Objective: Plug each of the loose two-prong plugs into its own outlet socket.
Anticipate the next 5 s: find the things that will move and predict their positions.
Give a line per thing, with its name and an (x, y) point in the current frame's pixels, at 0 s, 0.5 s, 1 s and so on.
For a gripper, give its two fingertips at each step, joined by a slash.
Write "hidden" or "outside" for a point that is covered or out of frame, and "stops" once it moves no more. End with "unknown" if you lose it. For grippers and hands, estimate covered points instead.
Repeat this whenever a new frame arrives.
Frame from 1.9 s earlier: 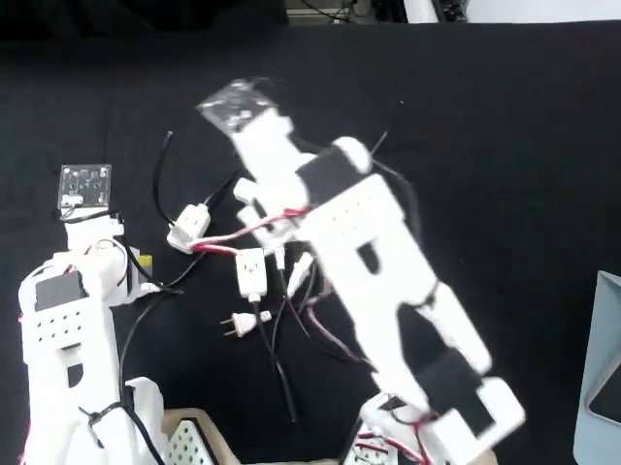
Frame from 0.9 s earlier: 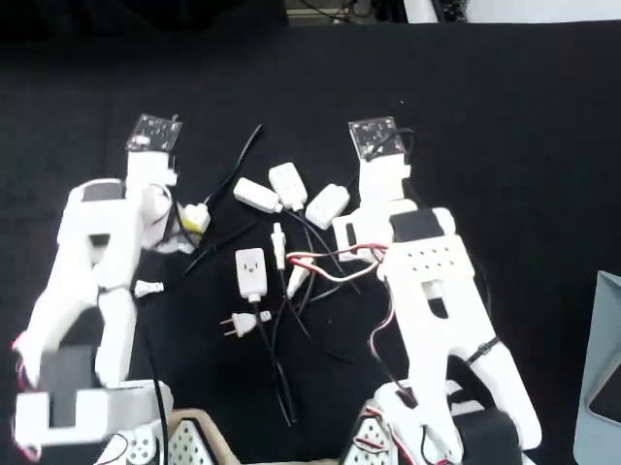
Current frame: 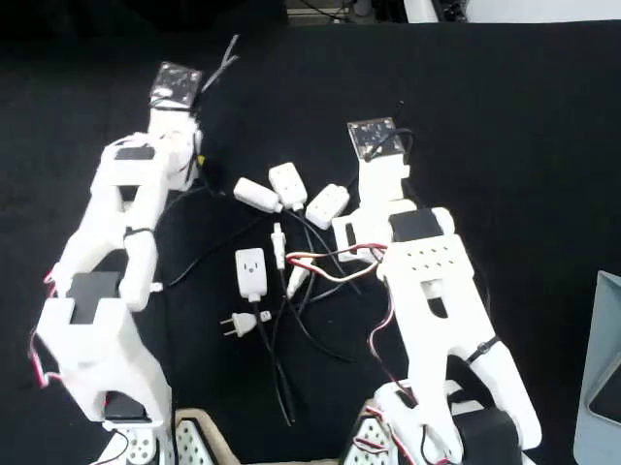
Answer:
left gripper: (203, 161)/(177, 154) (230, 154)/(187, 141) (203, 136)/(160, 128) (189, 146)/(146, 139) (193, 191)/(152, 182) (196, 227)/(158, 219) (200, 262)/(163, 256) (191, 283)/(158, 279) (184, 279)/(152, 277) stops
right gripper: (359, 241)/(379, 237) (359, 241)/(379, 237) (359, 241)/(379, 237) (366, 241)/(386, 238) (369, 241)/(389, 239) (351, 244)/(372, 239) (334, 247)/(355, 240) (299, 255)/(320, 244) (274, 252)/(297, 242) (271, 249)/(287, 243) (270, 236)/(283, 231)

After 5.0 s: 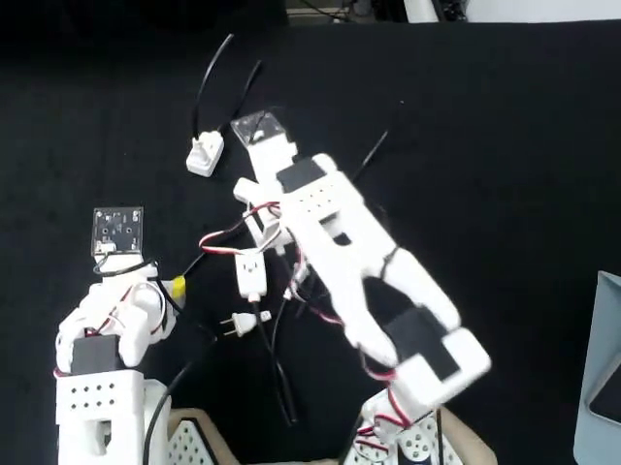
white socket with black cord: (257, 196) hidden (257, 196) (255, 200) (253, 203) (253, 203) (253, 203) (252, 204) (249, 207) (247, 209) (245, 210)
white two-prong plug: (276, 233) hidden hidden hidden hidden hidden hidden (310, 302) (306, 299) stops
right gripper: (270, 236)/(283, 231) (295, 255)/(299, 242) (311, 283)/(310, 270) (315, 290)/(314, 274) (317, 290)/(319, 277) (315, 282)/(327, 277) (314, 273)/(335, 278) (310, 270)/(336, 281) (302, 275)/(326, 284) (294, 280)/(316, 288) (296, 284)/(317, 286)

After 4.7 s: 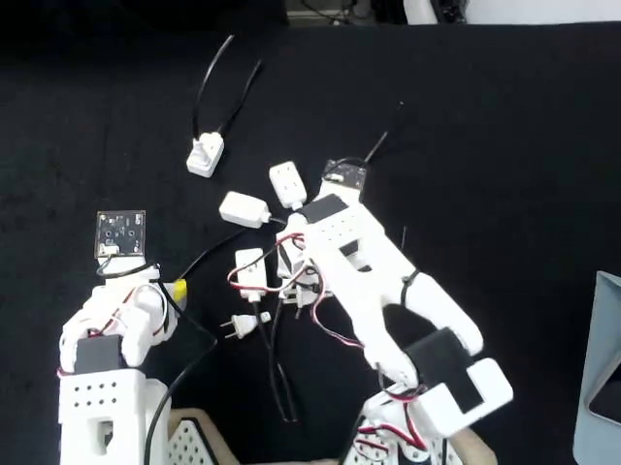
white two-prong plug: (301, 295) (304, 297) (307, 299) (307, 299) (307, 298) (309, 297) (311, 302) (310, 307) (311, 323) stops
right gripper: (291, 282)/(312, 290) (299, 285)/(321, 284) (307, 288)/(329, 279) (299, 288)/(323, 284) (292, 285)/(315, 287) (288, 281)/(311, 283) (290, 282)/(313, 284) (291, 290)/(314, 292) (287, 280)/(312, 282) (278, 290)/(305, 293) (274, 298)/(301, 300)

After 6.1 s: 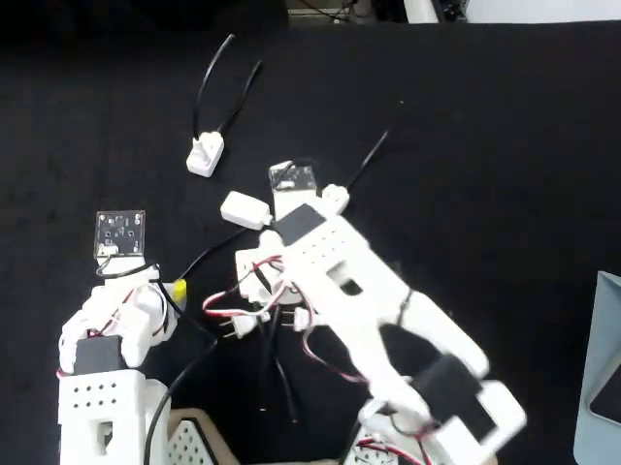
white two-prong plug: (308, 322) (308, 322) (308, 322) (308, 322) (312, 322) (318, 320) (334, 314) (340, 308) (338, 302) (336, 296) (336, 294)
right gripper: (274, 289)/(300, 289) (309, 288)/(336, 287) (370, 291)/(396, 294) (367, 301)/(390, 306) (370, 293)/(388, 296) (374, 282)/(386, 285) (376, 264)/(387, 267) (366, 263)/(381, 265) (349, 274)/(369, 274) (331, 284)/(357, 282) (322, 290)/(349, 288)

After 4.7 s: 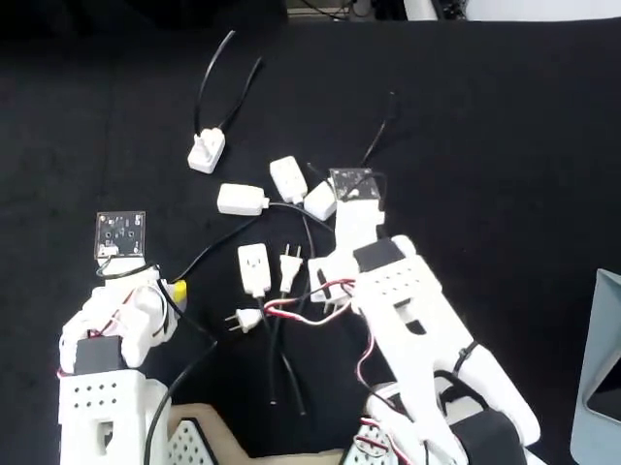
white two-prong plug: (336, 294) (336, 294) (330, 290) (329, 284) (300, 268) (274, 259) (258, 273) (248, 286) (252, 288) (251, 289) (268, 265)
left gripper: (185, 281)/(153, 279) (185, 281)/(153, 279) (185, 281)/(153, 279) (185, 281)/(153, 279) (176, 249)/(135, 255) (175, 224)/(126, 234) (204, 224)/(153, 226) (235, 231)/(182, 223) (246, 254)/(198, 233) (242, 252)/(197, 233) (200, 227)/(153, 224)
right gripper: (324, 289)/(352, 286) (321, 291)/(346, 289) (323, 289)/(337, 288) (322, 283)/(336, 282) (293, 272)/(308, 266) (266, 266)/(282, 256) (250, 281)/(265, 267) (238, 293)/(252, 275) (238, 293)/(254, 276) (237, 293)/(252, 275) (257, 271)/(271, 255)

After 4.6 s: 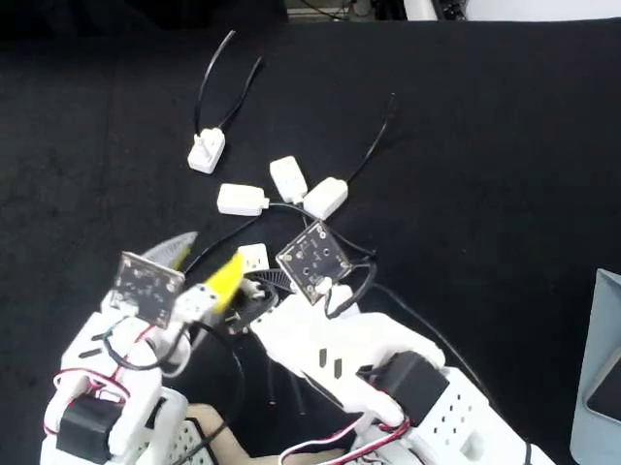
white socket with black cord: (242, 200) (242, 200) (242, 200) (242, 200) (242, 200) (248, 195) (248, 200) (236, 226) (220, 262) (209, 287) (206, 294)
white socket with black cord: (288, 179) (288, 179) (288, 179) (288, 179) (288, 179) (293, 170) (296, 159) stops
white socket with black cord: (325, 199) (325, 199) (325, 199) (325, 199) (325, 199) (329, 190) (334, 177) (337, 171) stops
white two-prong plug: (251, 289) (273, 259) (300, 242) (300, 245) (300, 245) (300, 245) (300, 245) (300, 246) (300, 247) (300, 247) (300, 255)
left gripper: (241, 252)/(197, 233) (190, 221)/(142, 222) (207, 202)/(172, 184) (237, 198)/(214, 173) (246, 214)/(232, 183) (250, 210)/(238, 183) (248, 212)/(237, 189) (237, 239)/(225, 216) (221, 276)/(206, 253) (212, 302)/(195, 280) (188, 285)/(156, 264)
right gripper: (237, 293)/(251, 275) (262, 265)/(277, 250) (287, 246)/(304, 233) (287, 248)/(304, 235) (287, 248)/(304, 235) (287, 248)/(304, 235) (287, 248)/(304, 235) (287, 249)/(304, 236) (287, 250)/(304, 238) (287, 251)/(304, 238) (287, 257)/(305, 245)

